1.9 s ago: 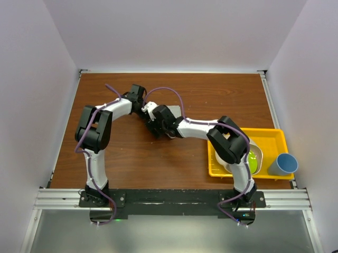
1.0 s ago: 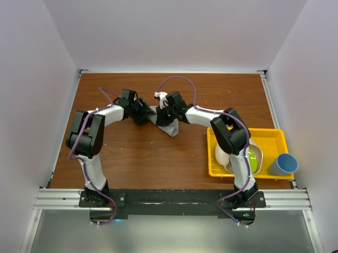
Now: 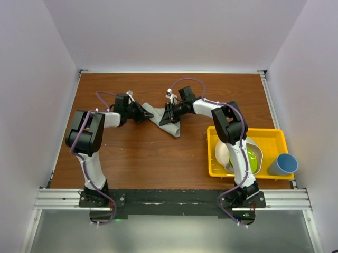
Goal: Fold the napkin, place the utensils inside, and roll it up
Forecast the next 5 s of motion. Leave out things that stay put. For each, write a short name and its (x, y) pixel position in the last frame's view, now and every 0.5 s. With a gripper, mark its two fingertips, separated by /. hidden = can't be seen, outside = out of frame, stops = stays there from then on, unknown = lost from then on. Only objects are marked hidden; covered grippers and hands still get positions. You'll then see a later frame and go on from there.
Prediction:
robot's left gripper: (152, 115)/(152, 115) (153, 115)/(153, 115) (154, 115)/(154, 115) (154, 113)/(154, 113) (154, 108)/(154, 108) (151, 109)/(151, 109) (146, 104)/(149, 101) (130, 114)/(135, 108) (123, 125)/(129, 118) (121, 125)/(127, 118) (125, 128)/(131, 122)
robot's right gripper: (160, 126)/(162, 127) (160, 125)/(165, 126) (172, 130)/(180, 129) (174, 130)/(182, 128) (175, 126)/(182, 124) (179, 130)/(184, 128) (177, 128)/(190, 123) (152, 119)/(163, 107) (158, 121)/(164, 111) (158, 127)/(164, 117) (164, 118)/(167, 115)

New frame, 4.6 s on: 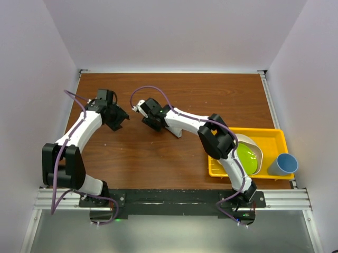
grey cloth napkin: (166, 119) (167, 119) (168, 120) (169, 120) (171, 119) (173, 118) (173, 117) stops
robot's left gripper: (122, 126)/(128, 120) (128, 129)/(135, 122) (150, 122)/(156, 114) (161, 114)/(162, 113) (163, 112)/(164, 112) (166, 111)/(166, 110) (162, 105)/(164, 103) (131, 117)/(136, 113) (126, 130)/(131, 126) (129, 129)/(133, 125) (132, 128)/(136, 124)
robot's right gripper: (159, 126)/(164, 117) (165, 117)/(167, 115) (163, 119)/(165, 119) (166, 122)/(168, 124) (169, 119)/(177, 121) (179, 129)/(188, 128) (182, 131)/(194, 127) (165, 115)/(177, 106) (167, 119)/(174, 112) (166, 123)/(174, 115) (172, 118)/(174, 116)

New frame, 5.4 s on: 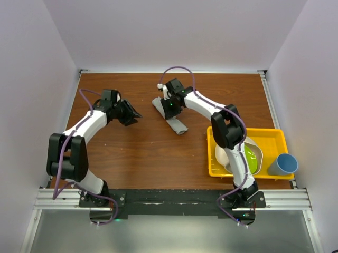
grey cloth napkin: (170, 115) (171, 120) (174, 121) (182, 119) (185, 119) stops
robot's left gripper: (137, 121)/(141, 117) (159, 113)/(162, 110) (169, 105)/(171, 102) (176, 108)/(179, 105) (183, 106)/(185, 103) (183, 108)/(185, 105) (185, 104)/(187, 102) (175, 95)/(177, 92) (159, 123)/(163, 121) (158, 124)/(162, 122) (155, 120)/(158, 118)
robot's right gripper: (166, 119)/(169, 117) (165, 121)/(166, 123) (174, 120)/(176, 121) (181, 118)/(184, 121) (185, 115)/(193, 119) (183, 126)/(194, 127) (189, 127)/(198, 126) (183, 112)/(196, 111) (181, 113)/(192, 112) (179, 119)/(190, 116) (183, 119)/(190, 117)

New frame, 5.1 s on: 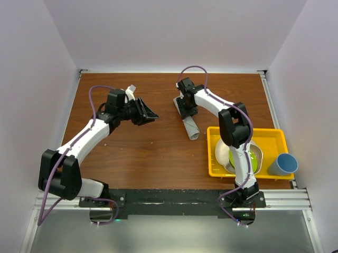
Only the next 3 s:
grey cloth napkin: (186, 119) (194, 113) (224, 113) (228, 114) (231, 115) stops
robot's left gripper: (154, 120)/(158, 117) (154, 118)/(157, 115) (153, 118)/(155, 115) (152, 117)/(154, 114) (152, 117)/(154, 114) (153, 118)/(157, 115) (150, 103)/(156, 99)
robot's right gripper: (184, 118)/(189, 117) (192, 112)/(198, 115) (224, 112)/(226, 118) (236, 111)/(235, 121) (237, 104)/(241, 119) (225, 100)/(237, 114) (195, 117)/(213, 121)

